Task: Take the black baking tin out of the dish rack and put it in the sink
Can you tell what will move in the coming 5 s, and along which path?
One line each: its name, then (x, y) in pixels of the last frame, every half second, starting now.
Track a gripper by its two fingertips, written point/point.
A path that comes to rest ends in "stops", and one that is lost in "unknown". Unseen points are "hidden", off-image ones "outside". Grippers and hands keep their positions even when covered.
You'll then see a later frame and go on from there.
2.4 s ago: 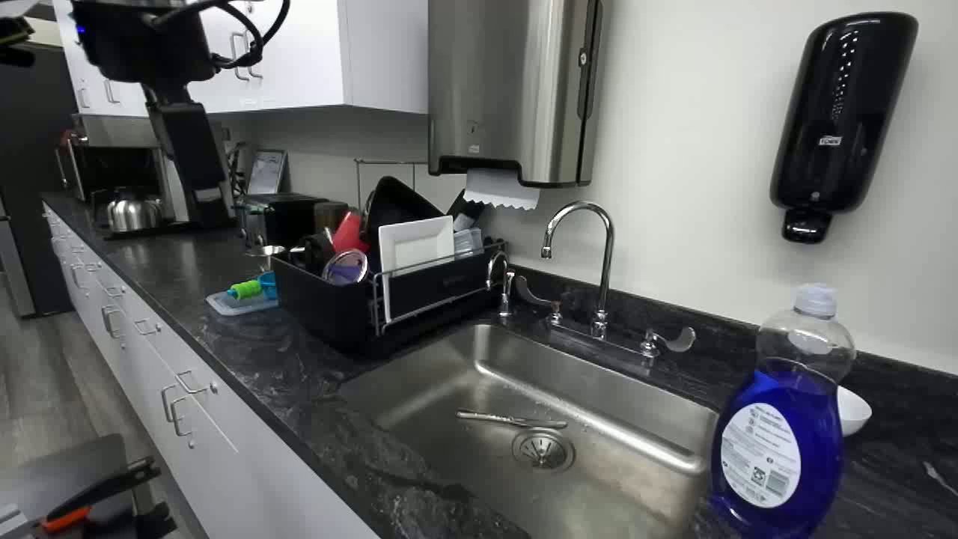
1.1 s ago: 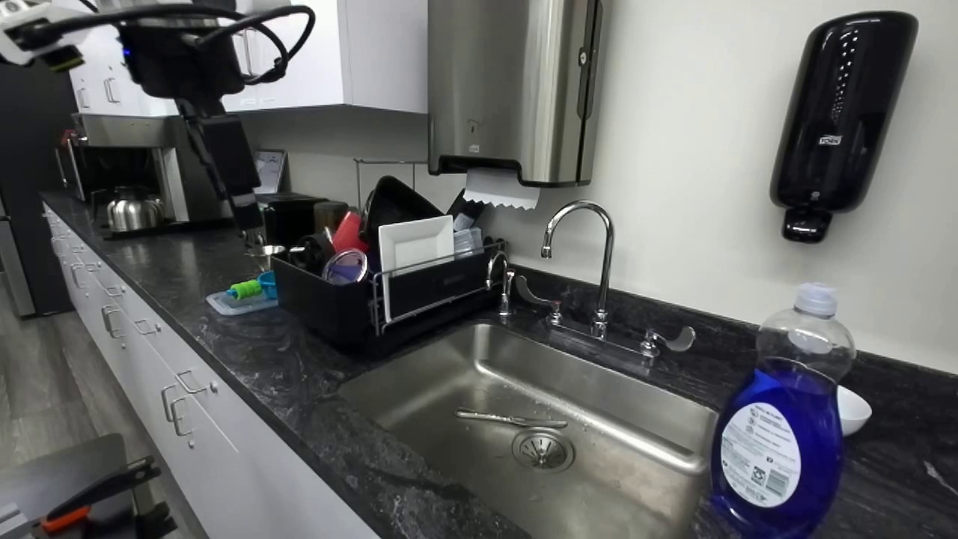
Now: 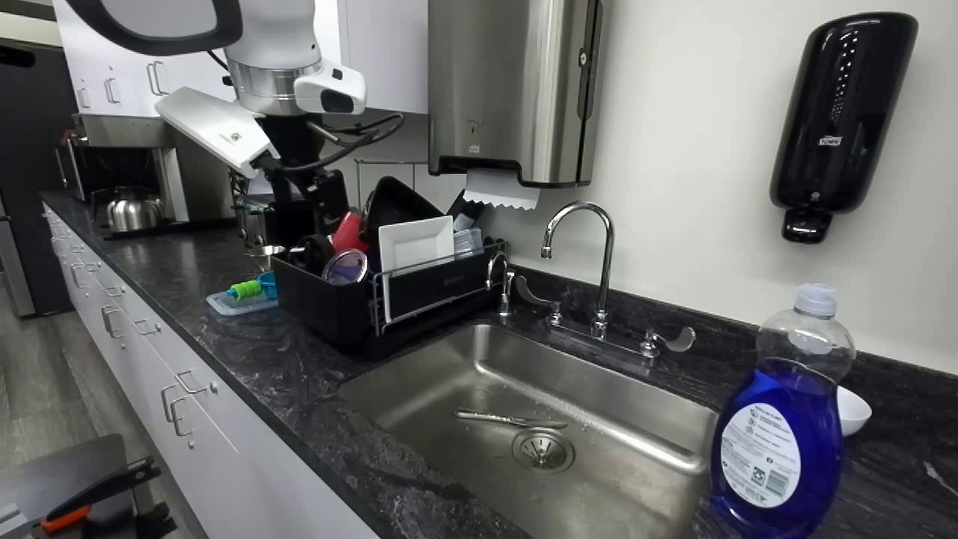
black baking tin: (409, 228) (409, 228) (409, 228) (409, 228) (409, 228) (409, 228) (409, 228) (412, 228) (414, 222) (399, 195) (368, 162)
gripper: (331, 230)/(288, 202) (364, 240)/(323, 212) (372, 242)/(331, 215) (389, 207)/(351, 177) (383, 195)/(343, 163) (388, 209)/(345, 181) (400, 217)/(357, 194) (397, 220)/(371, 207) (379, 207)/(376, 205) (362, 164)/(360, 164) (326, 128)/(324, 127)

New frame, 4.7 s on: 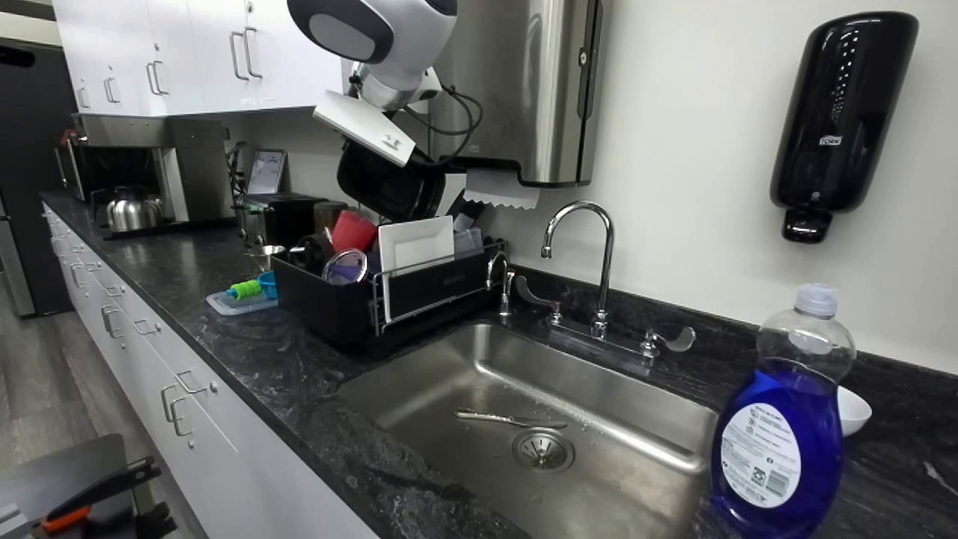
black baking tin: (391, 183) (357, 152) (385, 174) (417, 201) (448, 239) (476, 311) (488, 376) (501, 399) (531, 422) (534, 443) (534, 458)
gripper: (351, 150)/(350, 149) (313, 114)/(311, 113) (314, 98)/(312, 97) (369, 153)/(368, 153) (398, 209)/(396, 208) (426, 285)/(425, 284) (433, 344)/(432, 344) (451, 365)/(450, 365) (481, 386)/(480, 386) (481, 403)/(479, 402) (482, 419)/(480, 418)

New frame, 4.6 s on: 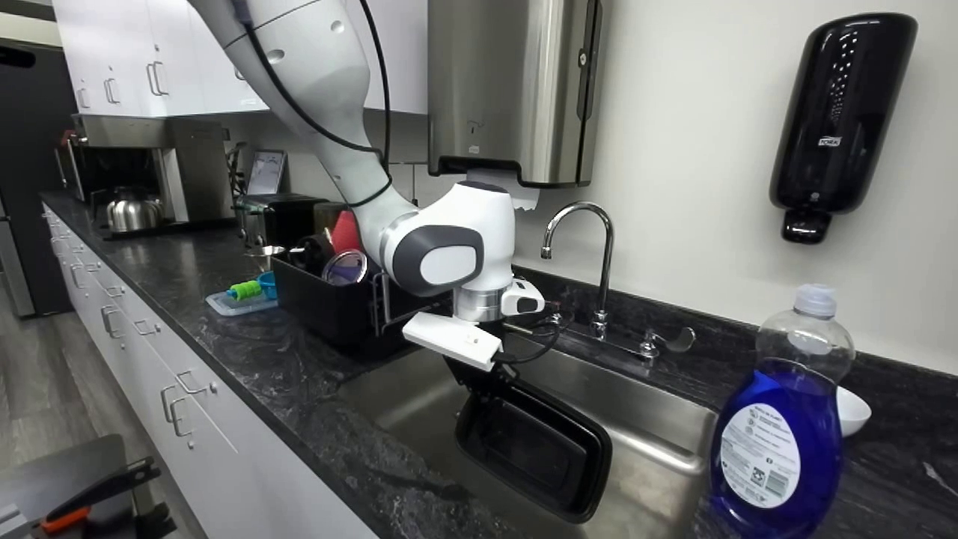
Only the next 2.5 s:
black baking tin: (534, 448) (534, 461) (538, 476) (545, 491) stops
gripper: (482, 407)/(480, 406) (482, 421)/(480, 420) (489, 428)/(478, 422) (508, 413)/(473, 398) (505, 361)/(460, 347) (486, 314)/(441, 303)

